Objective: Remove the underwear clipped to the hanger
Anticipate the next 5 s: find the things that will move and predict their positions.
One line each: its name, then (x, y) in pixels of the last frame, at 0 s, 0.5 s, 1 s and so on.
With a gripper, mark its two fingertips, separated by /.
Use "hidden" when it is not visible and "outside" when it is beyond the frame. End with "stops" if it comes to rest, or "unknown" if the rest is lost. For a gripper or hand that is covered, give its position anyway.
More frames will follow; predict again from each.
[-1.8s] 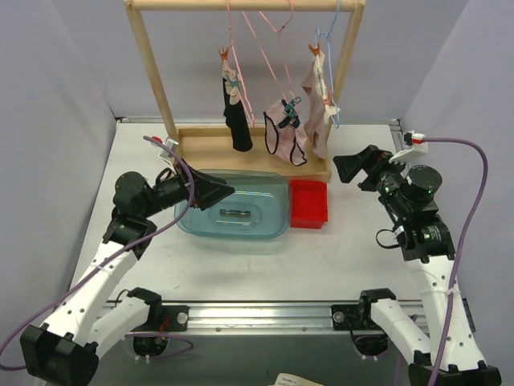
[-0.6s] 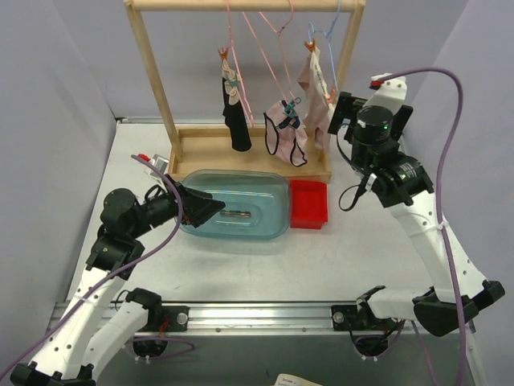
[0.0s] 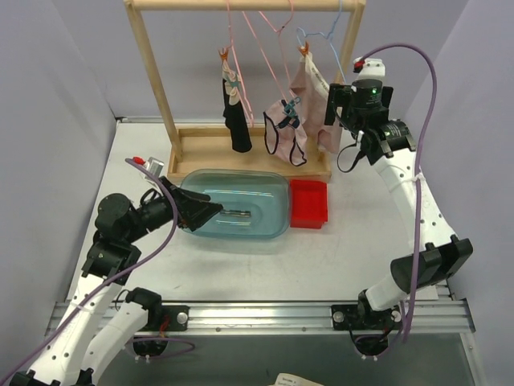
pink underwear with cream waistband: (316, 106) (315, 103) (321, 101) (320, 94) (323, 115) (334, 136) (326, 142) (337, 131) (341, 135) (341, 150) (340, 141)
blue wire hanger: (324, 61) (321, 58) (343, 58) (336, 53) (339, 59) (347, 70) (340, 82) (348, 77) (362, 74) (360, 90) (352, 81)
orange clothespin: (304, 49) (300, 46) (337, 44) (324, 37) (328, 54) (335, 75) (323, 79) (333, 73) (346, 69) (334, 89) (327, 83)
salmon pink clothespin: hidden hidden hidden (331, 87) (337, 97) (346, 113) (341, 124) (349, 122) (362, 118) (357, 128) (351, 118)
wooden rack: (249, 92) (249, 92) (249, 92) (249, 92) (249, 93) (257, 96) (273, 100) stops
red bin: (308, 204) (308, 204) (308, 204) (308, 204) (308, 204) (309, 212) (306, 227) stops
pink underwear with black trim: (285, 134) (285, 134) (285, 134) (285, 134) (285, 137) (284, 142) (291, 153) (287, 153) (295, 149) stops
pink wire hanger: (271, 48) (271, 48) (271, 48) (271, 48) (273, 50) (282, 53) (309, 57) (306, 58) stops
black underwear with cream waistband: (236, 109) (236, 109) (235, 109) (236, 109) (236, 109) (241, 109) (266, 104) (251, 105) stops
pink wire hanger: (238, 64) (238, 64) (237, 64) (238, 64) (238, 64) (243, 64) (258, 63) (250, 63) stops
robot's right gripper: (334, 112)/(368, 114) (333, 115)/(355, 114) (338, 114)/(341, 114) (334, 109)/(337, 108) (320, 107)/(323, 106) (352, 130)/(355, 130) (351, 147)/(354, 146) (353, 143)/(356, 142) (354, 134)/(357, 133) (365, 149)/(368, 149) (359, 140)/(362, 140)

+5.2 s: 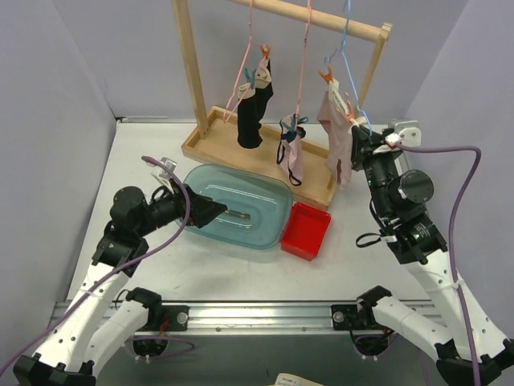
pink underwear with cream waistband: (339, 133) (340, 140) (344, 176) (360, 259) (313, 257) (295, 244) (278, 230) (262, 221) (249, 219) (235, 218) (227, 217)
blue wire hanger: (348, 72) (356, 80) (359, 125) (353, 246) (320, 246) (298, 234) (275, 221) (257, 213) (244, 212) (232, 211) (224, 211)
orange clothespin: (326, 76) (315, 81) (294, 124) (284, 244) (266, 279) (248, 269) (229, 260) (214, 255) (205, 259) (196, 262) (190, 265)
salmon pink clothespin: (349, 109) (353, 114) (355, 146) (347, 211) (308, 222) (293, 205) (278, 188) (263, 177) (246, 176) (228, 176) (217, 175)
robot's left gripper: (212, 199)/(226, 205) (212, 199)/(226, 205) (212, 199)/(226, 205) (207, 192)/(222, 201) (232, 196)/(233, 215) (271, 223)/(267, 251) (280, 226)/(281, 227) (249, 209)/(249, 209) (218, 206)/(218, 206) (223, 213)/(223, 213) (227, 214)/(227, 214)
robot's right gripper: (356, 126)/(360, 126) (380, 125)/(384, 124) (378, 167)/(381, 165) (374, 217)/(376, 214) (328, 215)/(329, 212) (312, 190)/(312, 188) (302, 181)/(302, 179) (333, 162)/(352, 156) (358, 142)/(359, 143) (358, 152)/(357, 154) (336, 135)/(336, 135)

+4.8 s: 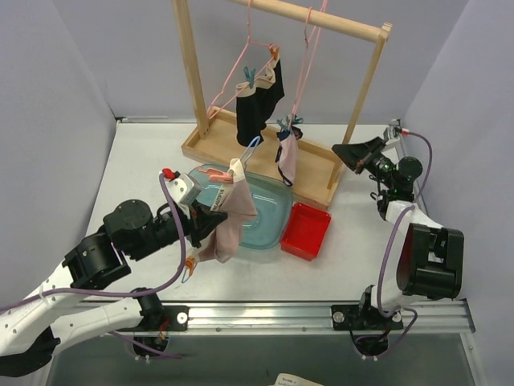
pink underwear with cream waistband: (226, 217) (227, 217) (236, 219) (246, 218) (238, 210) (235, 210) (240, 231) (247, 229) (252, 230) (254, 231) (249, 227)
blue wire hanger: (223, 211) (224, 211) (233, 213) (243, 214) (237, 205) (234, 204) (235, 229) (244, 225) (250, 227) (251, 228) (246, 224)
orange clothespin: (190, 265) (190, 265) (194, 263) (198, 258) (190, 251) (182, 243) (189, 244) (196, 245) (202, 247) (204, 249) (198, 249)
salmon pink clothespin: (217, 175) (218, 175) (232, 178) (250, 178) (243, 170) (251, 183) (277, 243) (289, 242) (294, 245) (295, 245) (283, 229)
wooden rack: (277, 101) (281, 95) (284, 89) stops
pink underwear with black trim: (288, 154) (291, 146) (292, 155) (291, 179) stops
pink wire hanger: (308, 60) (310, 54) (303, 85) (288, 142) stops
black underwear with cream waistband: (259, 103) (258, 100) (262, 97) (267, 93) (265, 92) (274, 93) (263, 90) (275, 92) (268, 90) (271, 90) (274, 91)
pink wire hanger: (243, 60) (246, 57) (251, 54) (255, 52) (252, 51) (256, 51) (248, 48) stops
robot's left gripper: (226, 214)/(226, 214) (227, 214)/(227, 214) (234, 216)/(234, 216) (251, 214)/(251, 214) (238, 207)/(238, 207) (232, 208)/(232, 208) (242, 221)/(242, 221) (250, 221)/(250, 221) (257, 223)/(257, 223) stops
robot's right gripper: (335, 146)/(335, 147) (341, 119)/(341, 120) (348, 102)/(349, 103) (345, 116)/(346, 116) (322, 125)/(340, 127) (306, 156)/(327, 157) (296, 165)/(316, 166) (274, 176)/(291, 175) (251, 186)/(261, 188) (238, 185)/(238, 195) (262, 161)/(275, 156)

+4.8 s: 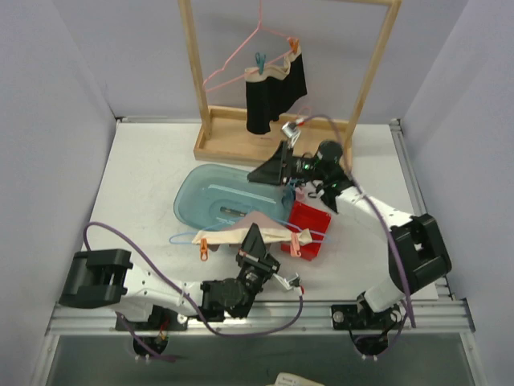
pink underwear with cream waistband: (254, 231) (243, 223) (232, 215) (224, 217) (227, 238) (232, 260) (228, 267) (225, 274) stops
blue wire hanger: (251, 229) (242, 219) (233, 209) (226, 208) (229, 231) (236, 256) (235, 263) (233, 270) stops
orange clothespin: (203, 249) (192, 248) (180, 247) (173, 249) (177, 256) (184, 259) (181, 263) (178, 267) stops
salmon pink clothespin: (295, 244) (269, 212) (244, 181) (230, 166) (246, 189) (268, 217) (271, 227) (274, 237) (276, 242) (278, 228) (291, 200)
robot's left gripper: (256, 225)/(256, 225) (245, 216)/(245, 216) (225, 167)/(225, 167) (235, 219)/(235, 219) (233, 225)/(233, 225) (239, 252)/(239, 252) (238, 266)/(238, 266) stops
robot's right gripper: (248, 177)/(249, 179) (282, 187)/(301, 187) (308, 177)/(330, 182) (291, 193)/(306, 181) (293, 193)/(305, 180) (286, 192)/(301, 170) (275, 219)/(281, 194) (265, 241)/(264, 214) (256, 236)/(256, 230) (256, 220)/(256, 216) (285, 169)/(288, 167)

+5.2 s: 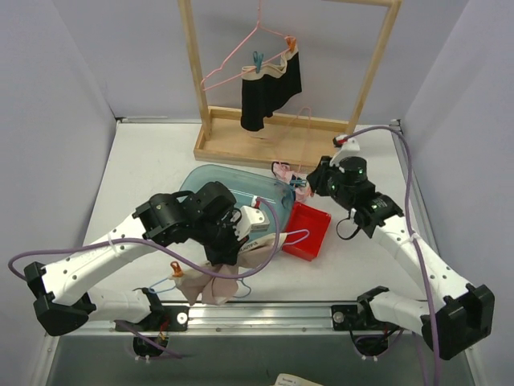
pink underwear with cream waistband: (222, 273) (222, 271) (208, 245) (195, 219) (192, 207) (195, 207) (195, 206) (194, 204) (196, 204) (196, 205) (197, 208)
blue wire hanger: (230, 268) (229, 265) (205, 235) (186, 208) (183, 197) (184, 198) (184, 197) (184, 196) (185, 197) (186, 200) (189, 203)
orange clothespin: (176, 269) (176, 268) (172, 254) (179, 236) (193, 223) (199, 225) (200, 224) (199, 223) (202, 220) (229, 226) (264, 235)
salmon pink clothespin: (309, 191) (311, 219) (312, 226) stops
robot's left gripper: (235, 263)/(235, 263) (234, 262)/(234, 262) (227, 242)/(227, 242) (178, 201)/(178, 201) (179, 192)/(179, 192) (180, 191)/(180, 191) (182, 189)/(182, 189) (182, 187)/(182, 187) (183, 189)/(183, 189) (181, 193)/(181, 193) (190, 192)/(190, 192)
robot's right gripper: (309, 177)/(313, 177) (297, 205)/(320, 205) (316, 171)/(344, 174) (272, 197)/(297, 186) (200, 237)/(230, 217) (193, 228)/(228, 218) (190, 215)/(217, 208) (191, 216)/(205, 212) (199, 211)/(204, 210) (279, 185)/(285, 186) (313, 211)/(319, 212)

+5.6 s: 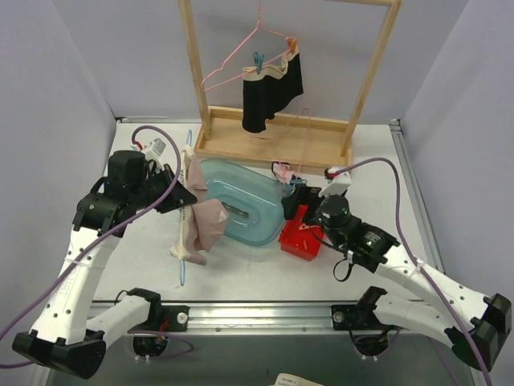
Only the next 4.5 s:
pink underwear with cream waistband: (198, 211) (199, 214) (207, 220) (209, 225) (210, 230) (210, 231) (212, 232) (225, 249) (228, 263) (228, 270)
blue wire hanger: (191, 207) (194, 211) (204, 219) (207, 222) (210, 225) (211, 226) (212, 226) (220, 221) (236, 203) (258, 177)
robot's left gripper: (195, 199)/(195, 199) (200, 202)/(200, 202) (212, 212)/(212, 212) (218, 224)/(218, 224) (218, 224)/(218, 224) (218, 224)/(218, 224) (218, 224)/(218, 224) (213, 221)/(213, 221) (197, 213)/(202, 214) (198, 234)/(211, 237)
robot's right gripper: (283, 201)/(311, 202) (224, 227)/(244, 211) (273, 178)/(292, 175) (238, 212)/(248, 200) (243, 210)/(253, 194) (231, 216)/(239, 200) (215, 204)/(218, 199) (230, 206)/(231, 204) (241, 202)/(243, 201) (258, 190)/(260, 189)

